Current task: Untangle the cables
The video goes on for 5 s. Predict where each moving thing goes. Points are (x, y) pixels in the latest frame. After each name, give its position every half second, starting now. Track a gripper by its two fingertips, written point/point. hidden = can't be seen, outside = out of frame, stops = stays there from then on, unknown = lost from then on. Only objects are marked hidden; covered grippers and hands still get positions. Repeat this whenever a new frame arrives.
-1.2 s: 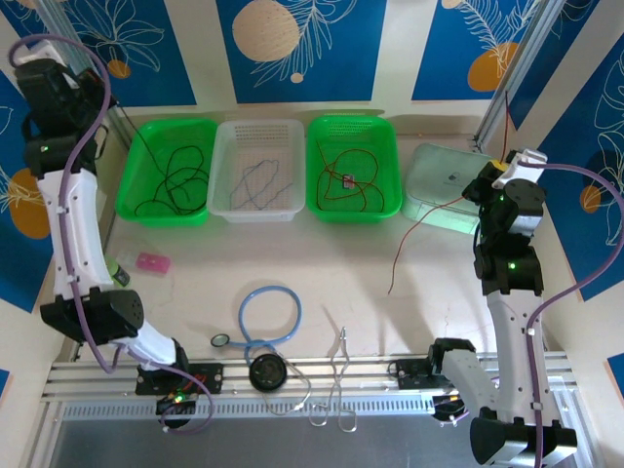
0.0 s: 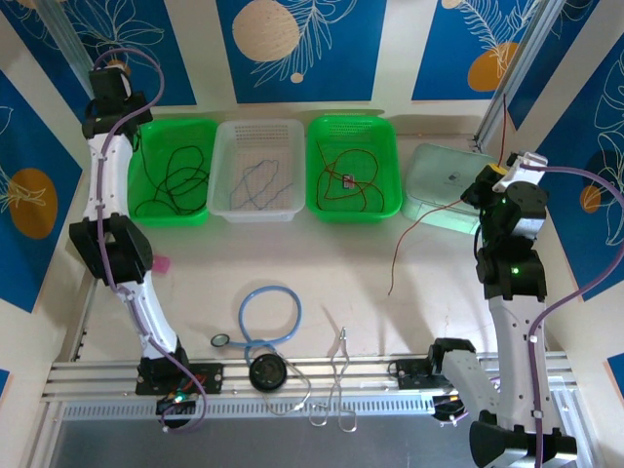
black cable: (156, 178) (164, 186) (174, 195) stops
red cable: (454, 202) (453, 203) (452, 204) (452, 191) (440, 147) (407, 103) (383, 104) (370, 141) (357, 177) (353, 184) (353, 182)
robot's left gripper: (133, 107)/(133, 107) (174, 148)/(174, 148) (186, 188)/(192, 185) (159, 152)/(181, 144) (215, 156)/(240, 152) (265, 202)/(289, 200) (267, 220)/(292, 218) (265, 219)/(290, 217) (263, 222)/(289, 220) (260, 222)/(286, 220) (257, 222)/(286, 220)
robot's right gripper: (495, 168)/(495, 168) (493, 168)/(494, 168) (491, 170)/(492, 170) (486, 168)/(487, 168) (465, 110)/(465, 111) (438, 42)/(439, 42) (403, 54)/(403, 54) (366, 168)/(366, 168) (374, 179)/(375, 179) (365, 172)/(379, 175) (365, 151)/(386, 155)

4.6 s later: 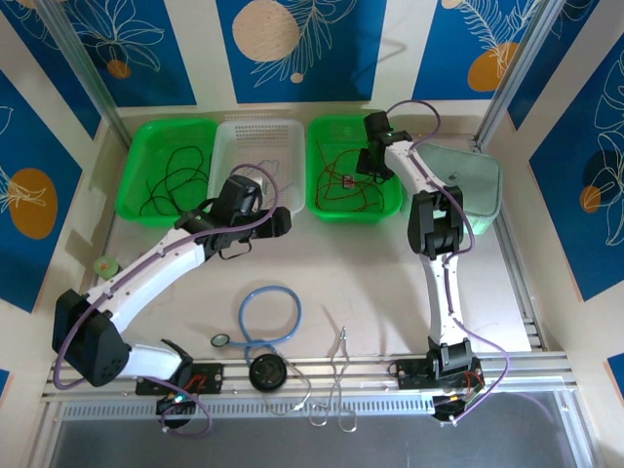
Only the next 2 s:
robot's left gripper: (260, 223)/(286, 220) (251, 220)/(285, 219) (211, 210)/(247, 208) (189, 223)/(225, 225) (182, 221)/(218, 222)
robot's right gripper: (365, 171)/(380, 174) (364, 148)/(394, 153) (390, 192)/(423, 195) (401, 229)/(434, 231) (395, 223)/(427, 223)

